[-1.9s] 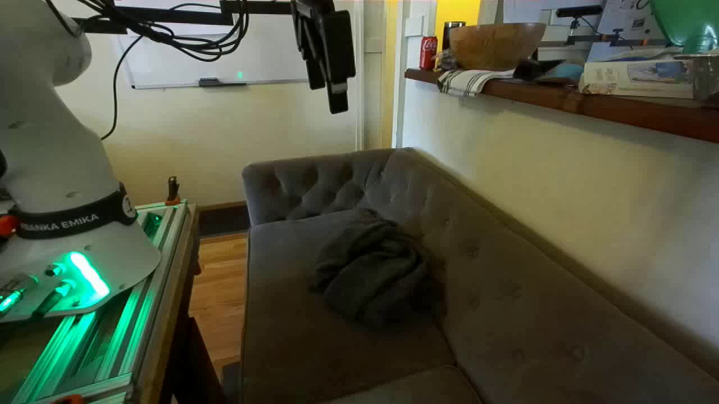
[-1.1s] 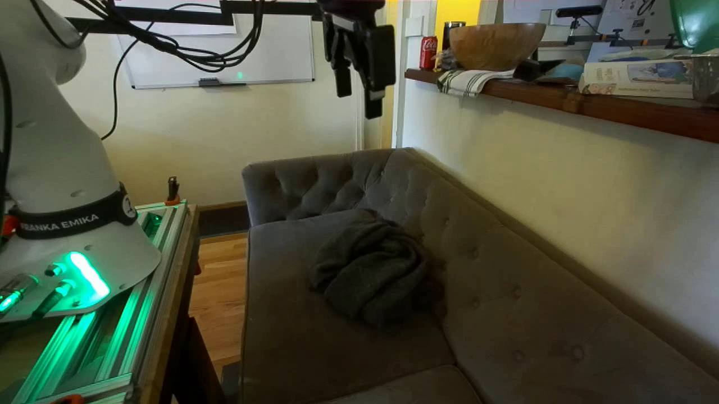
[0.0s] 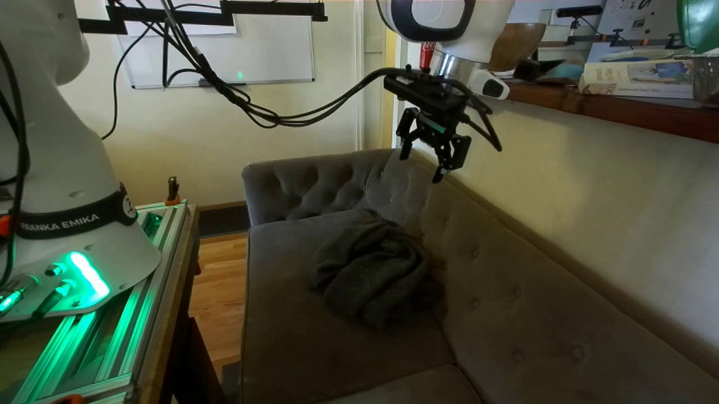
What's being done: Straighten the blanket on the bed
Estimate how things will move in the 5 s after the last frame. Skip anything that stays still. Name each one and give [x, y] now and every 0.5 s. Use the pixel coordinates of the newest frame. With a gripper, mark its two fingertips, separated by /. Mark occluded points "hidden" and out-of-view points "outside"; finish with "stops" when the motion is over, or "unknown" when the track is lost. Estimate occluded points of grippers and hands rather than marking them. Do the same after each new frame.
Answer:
dark grey blanket: [376, 273] [376, 273] [376, 273] [376, 273] [376, 273] [376, 273] [376, 273] [377, 273] [382, 273] [390, 270] [408, 274]
gripper: [436, 181]/[406, 161] [436, 195]/[407, 174] [434, 234]/[412, 212] [430, 253]/[410, 230] [424, 264]/[405, 241] [414, 281]/[396, 259] [405, 286]/[396, 274] [409, 279]/[409, 279] [442, 276]/[441, 275] [463, 276]/[463, 275] [469, 272]/[469, 271]

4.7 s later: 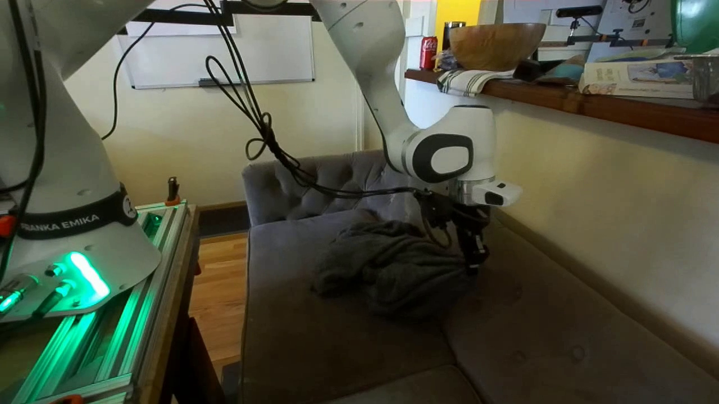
dark grey blanket: [393, 269] [420, 279] [448, 288] [497, 288] [510, 292] [533, 301] [552, 316] [553, 330] [550, 334] [550, 334] [523, 348]
gripper: [472, 273]/[471, 272] [471, 274]/[471, 273] [560, 263]/[559, 262] [688, 232]/[686, 231] [690, 237]/[688, 236] outside outside outside outside outside outside

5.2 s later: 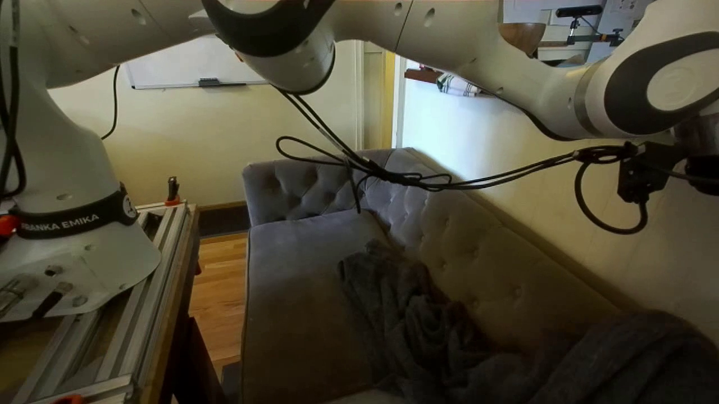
dark grey blanket: [511, 353] [459, 342] [427, 334] stops
gripper: outside outside [702, 252]/[669, 219] outside/[715, 227] [693, 316]/[653, 260] [687, 334]/[642, 276] [552, 354]/[526, 299] [480, 395]/[469, 337] [439, 403]/[443, 350] outside outside

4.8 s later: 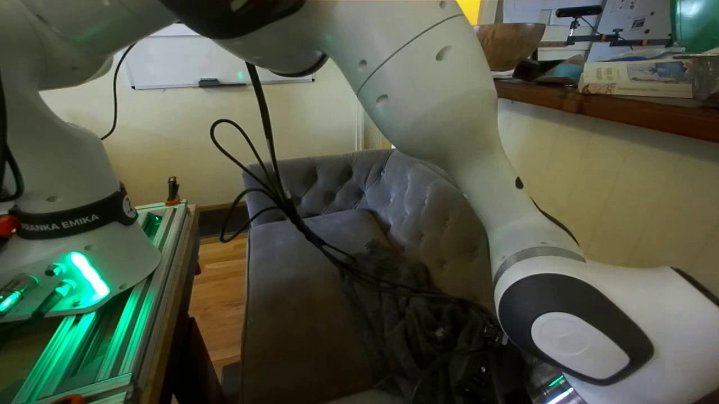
dark grey blanket: [427, 334] [427, 334] [427, 334] [427, 334] [427, 334] [427, 334] [427, 334] [430, 335] [470, 340] [528, 346] [541, 342]

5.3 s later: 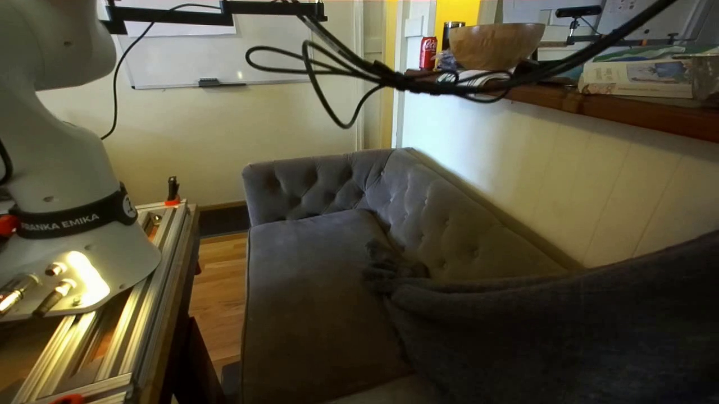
dark grey blanket: [562, 331] [549, 339] [535, 347] stops

